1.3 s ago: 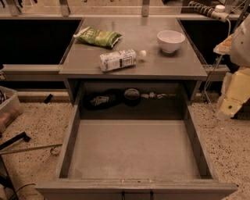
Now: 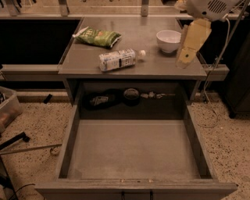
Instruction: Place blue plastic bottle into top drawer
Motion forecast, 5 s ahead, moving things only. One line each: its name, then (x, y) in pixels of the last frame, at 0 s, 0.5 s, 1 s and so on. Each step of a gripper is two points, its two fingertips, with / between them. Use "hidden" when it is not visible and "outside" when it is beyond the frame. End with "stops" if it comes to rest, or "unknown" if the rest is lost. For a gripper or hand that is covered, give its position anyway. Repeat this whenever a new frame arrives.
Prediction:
plastic water bottle: (121, 60) (121, 60) (121, 60) (121, 60) (121, 60) (121, 60) (121, 60) (121, 59) (121, 57) (121, 58) (117, 63)
robot gripper: (181, 67)/(175, 7) (168, 68)/(161, 12) (150, 71)/(141, 19) (134, 70)/(124, 22) (130, 67)/(121, 23) (129, 67)/(120, 28) (129, 73)/(121, 36) (126, 68)/(120, 47) (125, 65)/(120, 50) (125, 67)/(121, 49) (120, 73)/(118, 52)

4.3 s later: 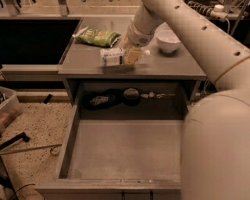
plastic water bottle: (123, 56) (119, 61) (115, 70) (112, 80) (120, 87) (121, 102) (121, 115) (121, 124) (121, 127) (126, 131) (127, 133)
robot gripper: (127, 64)/(122, 48) (122, 71)/(119, 51) (118, 80)/(117, 59) (115, 90)/(114, 69) (121, 98)/(121, 78) (122, 113)/(124, 94) (122, 125)/(125, 107) (121, 134)/(124, 116) (120, 136)/(124, 119) (124, 141)/(129, 124) (126, 142)/(131, 125)

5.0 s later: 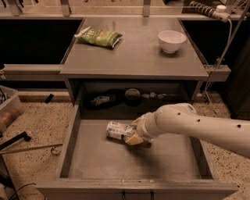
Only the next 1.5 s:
robot gripper: (126, 142)/(131, 125) (126, 145)/(134, 121) (127, 147)/(137, 117) (127, 149)/(139, 114)

